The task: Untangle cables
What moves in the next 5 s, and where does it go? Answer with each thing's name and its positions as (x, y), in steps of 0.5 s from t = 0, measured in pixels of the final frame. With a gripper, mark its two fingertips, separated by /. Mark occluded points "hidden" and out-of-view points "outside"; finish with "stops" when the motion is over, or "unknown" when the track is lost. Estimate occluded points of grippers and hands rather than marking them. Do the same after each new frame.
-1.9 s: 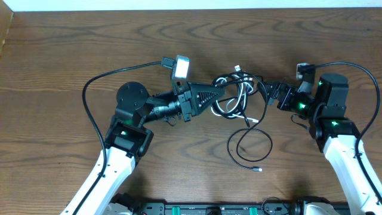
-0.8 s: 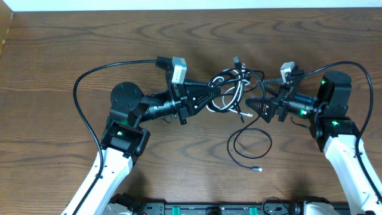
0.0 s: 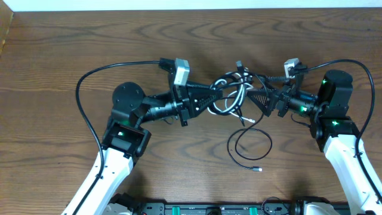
white cable: (233, 96) (224, 93) (228, 96) (231, 100) (234, 100) (236, 99) (235, 98) (228, 96) (220, 93) (212, 89) (201, 83)
black cable: (242, 115) (238, 112) (240, 116) (242, 119) (244, 119) (245, 119) (244, 117) (239, 114) (233, 110) (228, 107) (222, 104)
robot's left gripper: (220, 92)/(221, 93) (213, 90)/(213, 91) (218, 96)/(218, 97) (220, 98)/(221, 99) (230, 107)/(230, 109) (230, 107)/(230, 108) (230, 106)/(230, 107) (216, 93)/(216, 94) (200, 83)/(200, 84) (193, 81)/(194, 81) (186, 75)/(187, 76)
robot's right gripper: (248, 93)/(261, 82) (249, 89)/(263, 75) (246, 88)/(259, 72) (242, 88)/(256, 72) (243, 83)/(259, 68) (245, 79)/(262, 69) (257, 77)/(278, 79) (256, 82)/(277, 84) (249, 90)/(268, 87) (244, 99)/(254, 84) (244, 99)/(253, 86)

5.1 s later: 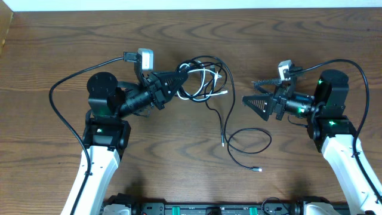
white cable: (199, 82) (196, 80) (199, 87) (204, 90) (206, 88) (205, 86) (202, 88) (197, 87) (201, 89) (204, 89) (205, 88)
black cable: (221, 104) (218, 102) (220, 108) (223, 112) (223, 110) (221, 107) (220, 109) (218, 109) (219, 110) stops
robot's left gripper: (185, 74)/(186, 74) (181, 69)/(182, 69) (184, 74)/(185, 74) (192, 79)/(193, 78) (196, 78)/(197, 77) (194, 75)/(194, 75) (186, 78)/(187, 78) (182, 76)/(183, 76) (185, 77)/(186, 77) (190, 78)/(190, 77) (192, 78)/(192, 78)
robot's right gripper: (244, 98)/(253, 86) (225, 117)/(230, 93) (207, 123)/(214, 95) (208, 115)/(218, 89) (208, 108)/(210, 101) (206, 104)/(206, 104) (207, 109)/(207, 109) (206, 119)/(208, 107) (206, 121)/(213, 101) (204, 116)/(207, 105) (200, 114)/(200, 114)

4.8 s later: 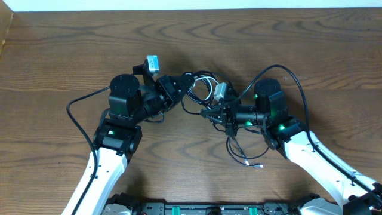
robot's left gripper: (193, 79)/(193, 79) (189, 77)/(189, 77) (192, 79)/(193, 79) (191, 79)/(192, 79) (191, 79)/(192, 79) (188, 77)/(189, 77) (189, 78)/(190, 78) (193, 79)/(194, 79) (200, 79)/(201, 80) (202, 78)/(203, 79) (204, 74)/(204, 74)
robot's right gripper: (201, 113)/(201, 113) (200, 116)/(200, 116) (202, 119)/(202, 119) (217, 110)/(217, 110) (217, 109)/(217, 109) (220, 113)/(220, 113) (219, 113)/(219, 113) (218, 102)/(218, 102) (217, 99)/(217, 99) (201, 109)/(201, 109) (200, 111)/(200, 111)

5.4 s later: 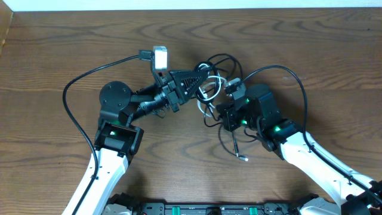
white cable: (210, 90) (215, 89) (212, 89) (196, 101) (181, 117) (173, 121) stops
black cable: (222, 99) (227, 87) (223, 87) (211, 97) (193, 113) (184, 118) stops
robot's left gripper: (206, 73)/(206, 74) (206, 75)/(206, 76) (206, 77)/(207, 78) (192, 81)/(192, 82) (159, 101)/(169, 99) (138, 107)/(162, 100) (127, 119)/(151, 110) (139, 125)/(162, 115) (140, 135)/(156, 117) (142, 142)/(156, 126) (143, 144)/(154, 129)
robot's right gripper: (217, 108)/(217, 108) (239, 103)/(239, 103) (223, 107)/(223, 107) (212, 112)/(212, 112) (213, 111)/(213, 111) stops

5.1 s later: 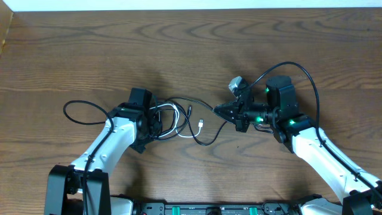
white cable: (170, 122) (170, 122) (171, 121) (171, 120) (174, 106) (173, 107) (183, 120) (197, 135) (203, 138) (206, 132) (209, 127)
black cable: (182, 120) (182, 120) (182, 119) (182, 118) (186, 106) (187, 108) (201, 126) (222, 145) (231, 149) (233, 147) (235, 144)
robot's left gripper: (142, 144)/(154, 129) (142, 139)/(152, 126) (143, 139)/(150, 130) (146, 134)/(147, 133) (152, 111)/(153, 110) (147, 105)/(148, 105) (159, 106)/(161, 107) (180, 115)/(182, 116) (187, 118)/(188, 119) stops
robot's right gripper: (215, 110)/(215, 110) (215, 110)/(215, 110) (215, 110)/(215, 110) (215, 110)/(215, 110) (215, 110)/(215, 110) (213, 107)/(213, 107) (203, 114)/(205, 105) (193, 122)/(197, 108) (194, 113)/(195, 111) (197, 111)/(197, 111) (221, 99)/(221, 99)

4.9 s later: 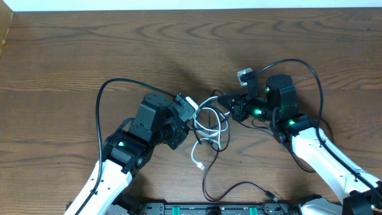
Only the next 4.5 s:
white cable: (209, 127) (211, 125) (209, 122) (226, 118) (221, 113) (219, 112) (221, 114) (224, 116) (225, 118) (226, 121)
black cable: (235, 145) (235, 143) (232, 139) (248, 138) (245, 133) (243, 130) (245, 130) (246, 131) stops
robot's left gripper: (187, 119)/(188, 120) (186, 118)/(187, 119) (173, 111)/(174, 111) (158, 106)/(159, 106) (179, 102)/(180, 103) (196, 107)/(197, 108) (202, 112)/(203, 113) (207, 117)/(209, 118) stops
robot's right gripper: (220, 99)/(220, 99) (223, 98)/(223, 98) (230, 101)/(230, 101) (242, 97)/(242, 97) (226, 90)/(226, 90) (228, 92)/(228, 92) stops

